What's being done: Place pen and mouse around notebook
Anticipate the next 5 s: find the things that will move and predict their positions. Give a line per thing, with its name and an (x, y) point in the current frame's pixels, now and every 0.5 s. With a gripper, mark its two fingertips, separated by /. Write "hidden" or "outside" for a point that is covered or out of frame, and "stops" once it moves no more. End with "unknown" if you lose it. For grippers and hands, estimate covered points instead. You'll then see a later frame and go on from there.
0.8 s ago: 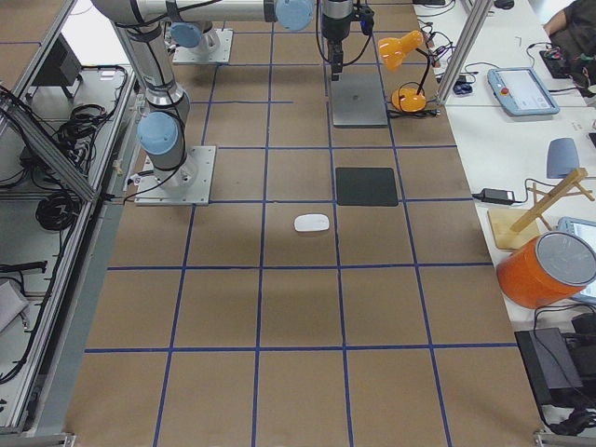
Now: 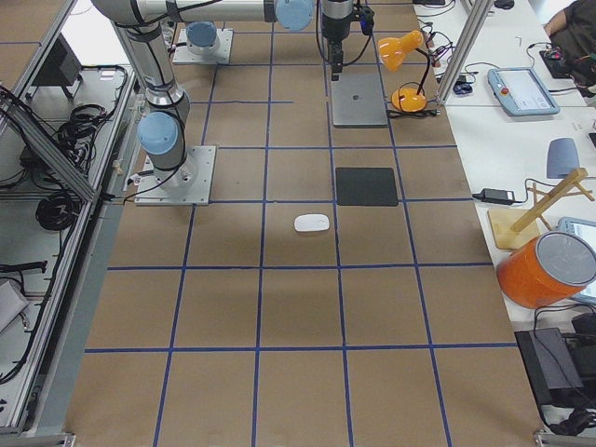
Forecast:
white computer mouse: (312, 223) (312, 223) (312, 223) (312, 223) (312, 223) (319, 215) (332, 199) (346, 185) (362, 174) stops
pink pen: hidden hidden hidden (302, 18) (308, 20) (311, 36) (310, 64) (309, 85) hidden hidden (301, 100)
left gripper: outside outside outside (301, 19)/(301, 17) (307, 19)/(309, 21) (309, 34)/(312, 37) (308, 63)/(312, 64) (305, 86)/(310, 87) (299, 96)/(305, 97) (300, 78)/(313, 84) (304, 43)/(315, 49)
right gripper: (335, 80)/(335, 73) (333, 137)/(333, 129) (331, 195)/(330, 185) (326, 228)/(325, 216) (318, 235)/(318, 220) (322, 229)/(322, 213) (336, 210)/(335, 196) (350, 194)/(349, 182) (368, 183)/(367, 172) (369, 185)/(368, 172) (369, 170)/(369, 157)

